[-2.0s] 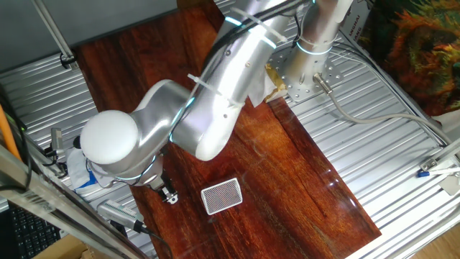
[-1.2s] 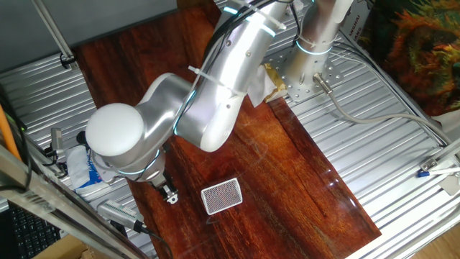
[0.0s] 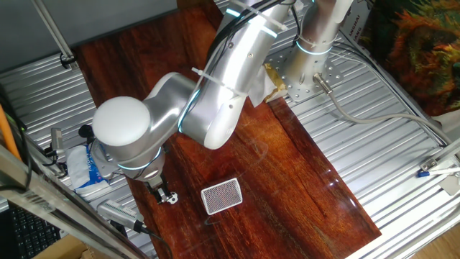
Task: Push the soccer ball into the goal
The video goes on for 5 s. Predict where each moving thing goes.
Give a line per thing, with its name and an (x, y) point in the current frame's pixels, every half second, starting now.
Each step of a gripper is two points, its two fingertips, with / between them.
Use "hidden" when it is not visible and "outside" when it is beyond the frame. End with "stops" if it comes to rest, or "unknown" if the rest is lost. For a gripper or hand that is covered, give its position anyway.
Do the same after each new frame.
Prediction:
small black and white soccer ball: (172, 198) (172, 198) (172, 198) (172, 198) (172, 198) (176, 196) (187, 191) (195, 187) stops
gripper: (160, 192)/(160, 192) (157, 195)/(157, 195) (154, 199)/(154, 199) (154, 201)/(154, 201) (156, 205)/(156, 205) (162, 202)/(162, 202) (171, 192)/(171, 192) stops

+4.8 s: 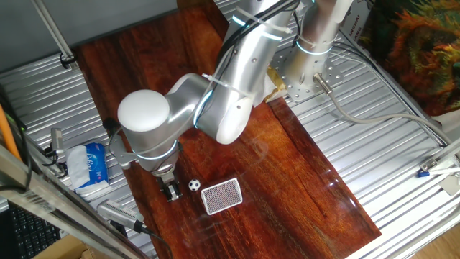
small black and white soccer ball: (194, 185) (194, 186) (194, 186) (194, 186) (194, 186) (194, 186) (194, 186) (194, 186) (199, 183) (207, 178) (211, 173)
gripper: (171, 193)/(171, 193) (170, 193)/(170, 193) (171, 193)/(171, 193) (171, 193)/(171, 193) (170, 194)/(170, 194) (171, 193)/(171, 193) (175, 195)/(175, 195) (178, 194)/(178, 194) (186, 189)/(186, 189) (187, 190)/(187, 190) (185, 177)/(185, 177)

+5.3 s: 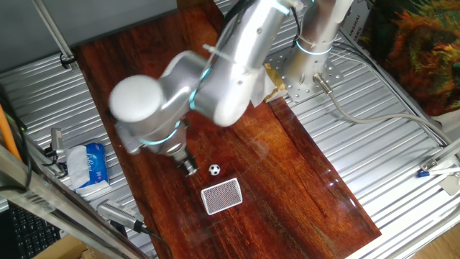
gripper: (189, 167)/(189, 167) (201, 158)/(201, 158) (209, 157)/(209, 157) (210, 164)/(210, 164) (209, 168)/(209, 168) (207, 172)/(207, 172) (210, 170)/(210, 170) (213, 167)/(213, 167) stops

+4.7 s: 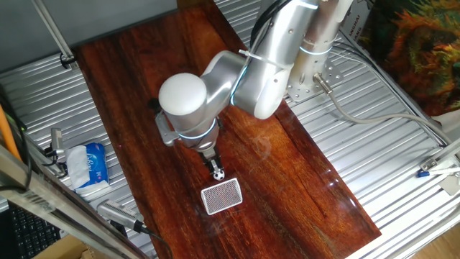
small black and white soccer ball: (218, 174) (218, 174) (218, 174) (218, 174) (218, 174) (218, 174) (218, 174) (222, 182) (228, 195) stops
gripper: (214, 165)/(214, 165) (213, 166)/(213, 166) (213, 165)/(213, 165) (214, 165)/(214, 165) (214, 166)/(214, 166) (214, 166)/(214, 166) (214, 166)/(214, 166) (215, 173)/(215, 173) (217, 182)/(217, 182) (217, 179)/(217, 179) (218, 179)/(218, 179)

